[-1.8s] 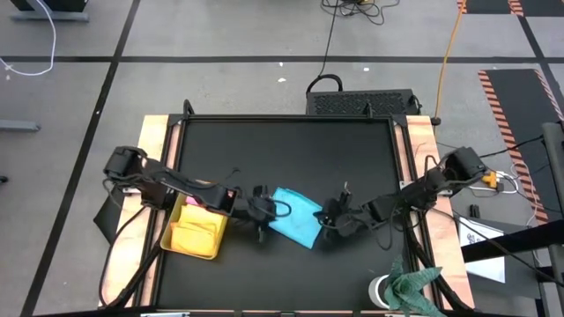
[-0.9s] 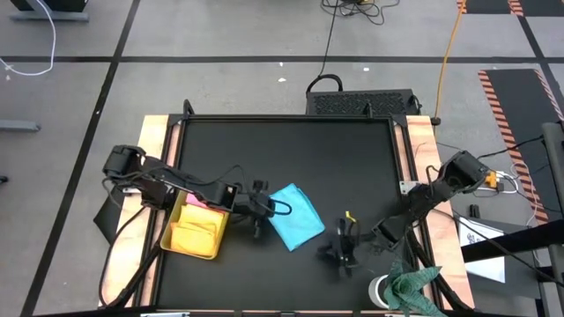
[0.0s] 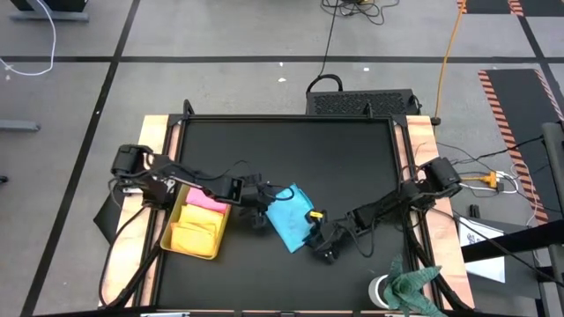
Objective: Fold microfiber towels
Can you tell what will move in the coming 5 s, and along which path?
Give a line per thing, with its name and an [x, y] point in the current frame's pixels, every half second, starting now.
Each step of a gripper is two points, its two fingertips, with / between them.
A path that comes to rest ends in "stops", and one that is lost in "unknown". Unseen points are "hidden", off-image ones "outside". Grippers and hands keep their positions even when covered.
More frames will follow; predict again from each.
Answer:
blue microfiber towel: [292, 217] [288, 225] [289, 229] [291, 229] [288, 227] [289, 221] [291, 220] [291, 219] stops
left gripper: [276, 201]/[276, 197] [278, 208]/[278, 205] [280, 214]/[280, 211] [277, 216]/[277, 212] [269, 219]/[270, 211] [271, 222]/[271, 213] [271, 226]/[269, 217] [275, 222]/[273, 216] [278, 217]/[277, 213] [277, 213]/[277, 210] [278, 220]/[279, 214]
right gripper: [304, 242]/[303, 239] [299, 241]/[298, 238] [294, 234]/[292, 231] [291, 230]/[288, 221] [288, 230]/[285, 222] [289, 215]/[282, 212] [290, 212]/[282, 209] [295, 217]/[288, 206] [299, 220]/[295, 204] [298, 213]/[298, 207] [308, 218]/[309, 206]

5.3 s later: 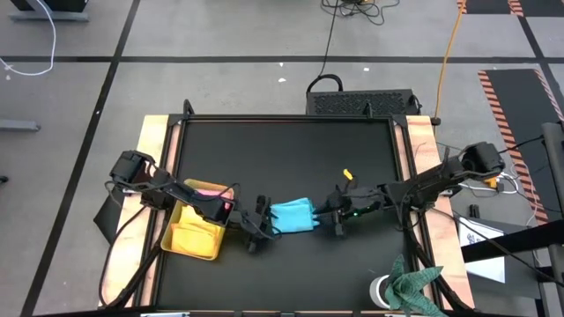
blue microfiber towel: [293, 216] [293, 216] [290, 215] [273, 205] [239, 184] [217, 187] [211, 197] [209, 207] [207, 208] stops
left gripper: [277, 226]/[278, 217] [282, 229]/[284, 217] [279, 224]/[280, 217] [264, 211]/[265, 208] [231, 186]/[231, 184] [208, 191]/[206, 189] [204, 201]/[202, 198] [204, 210]/[202, 207] [209, 211]/[206, 207] [213, 212]/[211, 206] [215, 212]/[212, 205]
right gripper: [314, 219]/[313, 211] [321, 222]/[320, 218] [322, 226]/[322, 223] [323, 228]/[322, 225] [323, 228]/[322, 225] [323, 227]/[322, 224] [324, 229]/[323, 227] stops

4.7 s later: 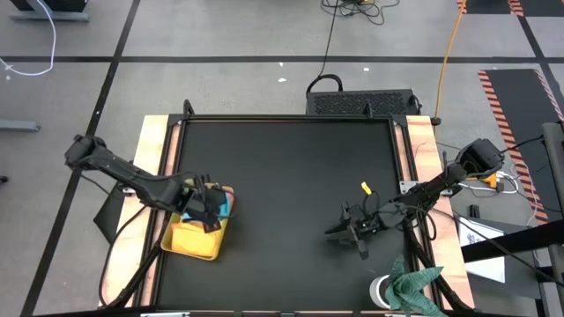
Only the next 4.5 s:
left gripper: [215, 212]/[212, 206] [214, 212]/[212, 204] [218, 207]/[215, 195] [222, 196]/[221, 182] [222, 178]/[222, 174] [217, 177]/[217, 174] [221, 187]/[221, 185] stops
right gripper: [326, 233]/[325, 231] [326, 233]/[325, 231] [326, 233]/[326, 230] [331, 228]/[330, 226] [348, 211]/[347, 208] [354, 205]/[353, 202] [356, 206]/[355, 203] [357, 198]/[357, 195] [353, 188]/[353, 186] [353, 188]/[353, 186]

